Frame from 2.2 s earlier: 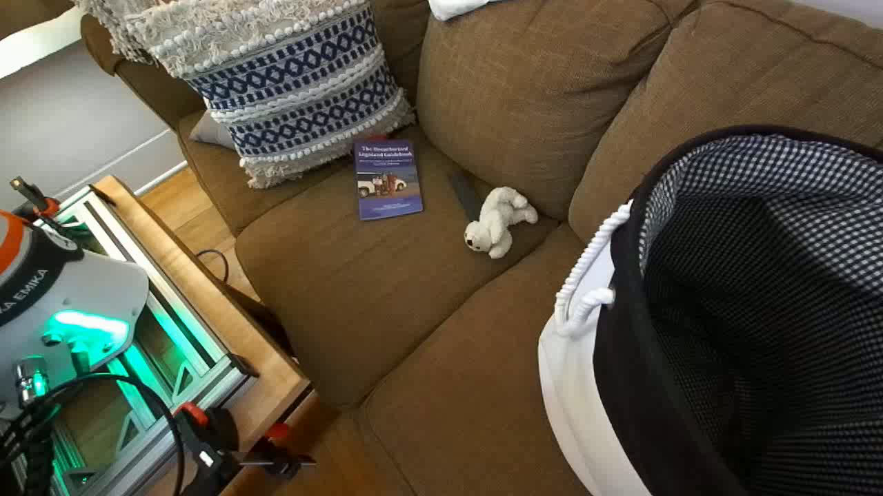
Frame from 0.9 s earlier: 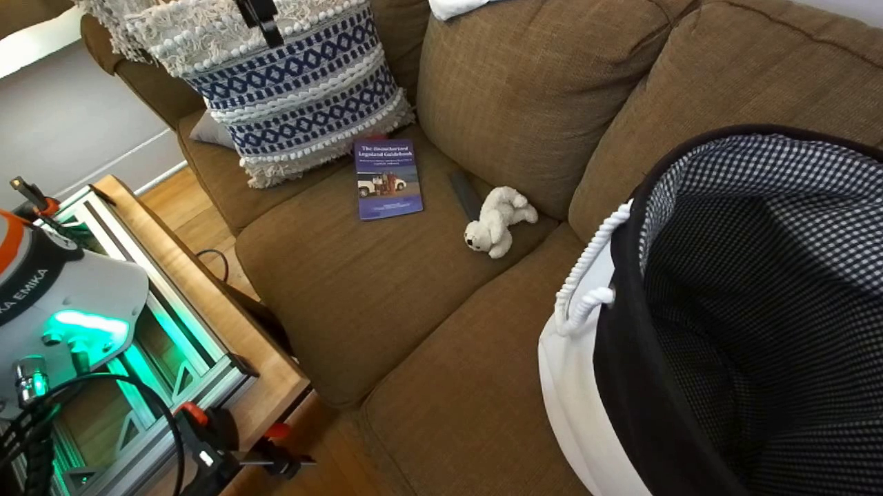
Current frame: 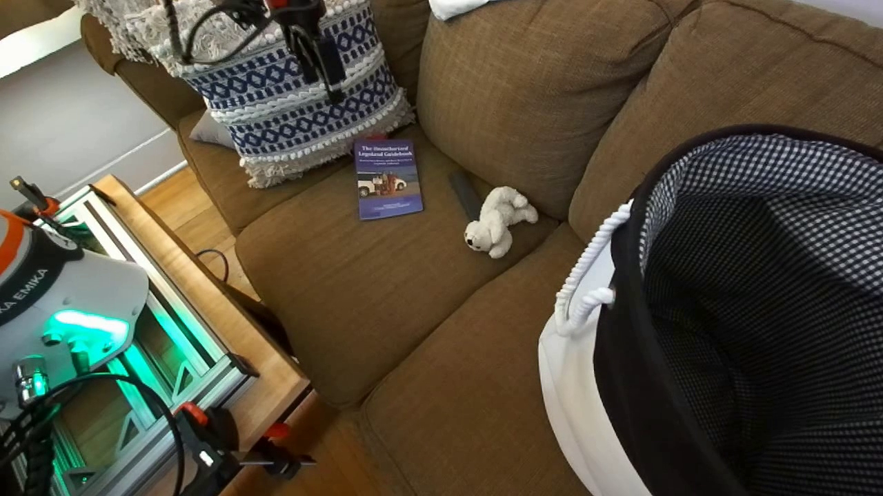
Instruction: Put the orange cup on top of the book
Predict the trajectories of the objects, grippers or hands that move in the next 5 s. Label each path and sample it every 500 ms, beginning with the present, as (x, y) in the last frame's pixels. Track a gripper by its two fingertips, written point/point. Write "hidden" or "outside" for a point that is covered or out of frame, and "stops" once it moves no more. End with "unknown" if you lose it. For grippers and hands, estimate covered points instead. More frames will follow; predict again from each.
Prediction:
purple book: (388, 178) (388, 178) (388, 178) (388, 178) (390, 184) (394, 195) (399, 206) (404, 213) (410, 217) stops
orange cup: (370, 150) (370, 150) (370, 150) (370, 150) (366, 153) (358, 159) (351, 165) stops
gripper: (340, 103)/(316, 84) (388, 143)/(359, 128) (380, 150)/(350, 141) (401, 127)/(372, 123) (397, 133)/(370, 129) (385, 153)/(358, 148) (375, 185)/(350, 179) (392, 193)/(367, 189) (372, 136)/(344, 138) (359, 134)/(327, 140) (354, 151)/(320, 158)

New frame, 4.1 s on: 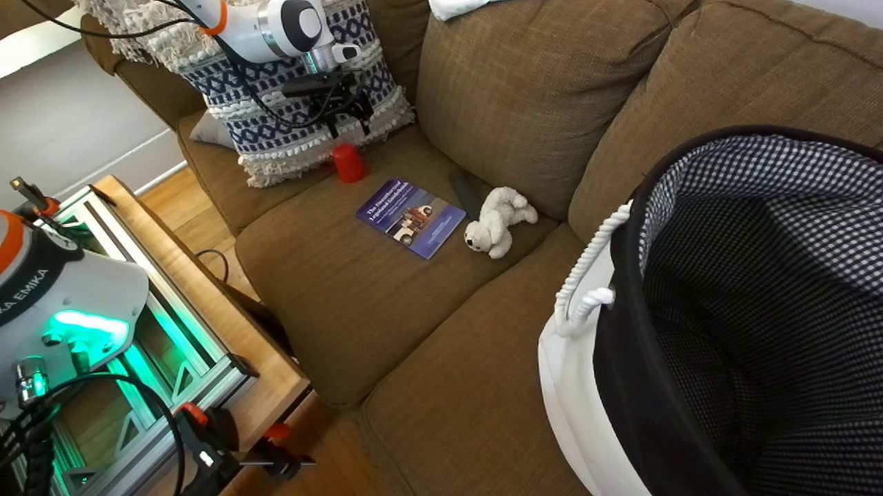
orange cup: (348, 163) (348, 163) (348, 163) (348, 162) (350, 161) (350, 161) (353, 156) (361, 154) (372, 169) (384, 191) (406, 204)
gripper: (368, 132)/(338, 136) (355, 137)/(322, 144) (358, 153)/(324, 160) (369, 148)/(337, 157) (367, 150)/(337, 158) (361, 153)/(338, 159) (362, 148)/(338, 152) (365, 144)/(342, 147) (380, 182)/(358, 175) (399, 201)/(377, 189) (403, 206)/(382, 188)

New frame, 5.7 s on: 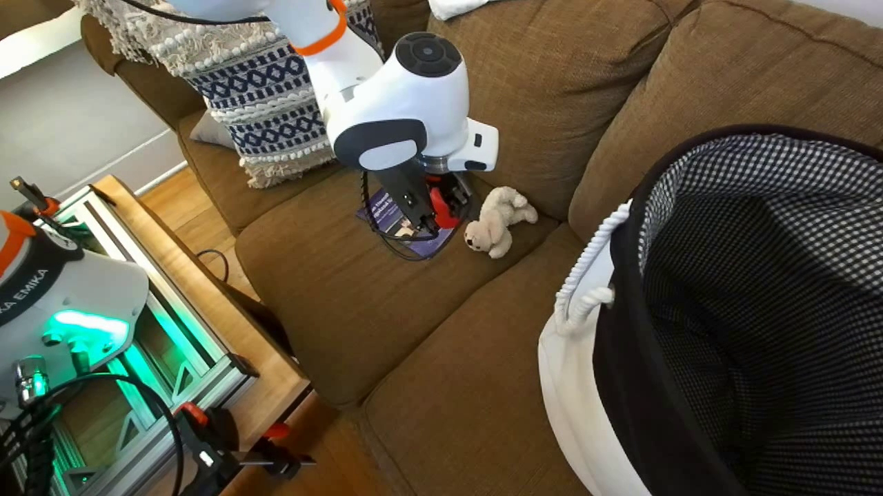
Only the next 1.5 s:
gripper: (454, 215)/(435, 193) (448, 212)/(430, 192) (439, 218)/(416, 195) (433, 222)/(406, 204)

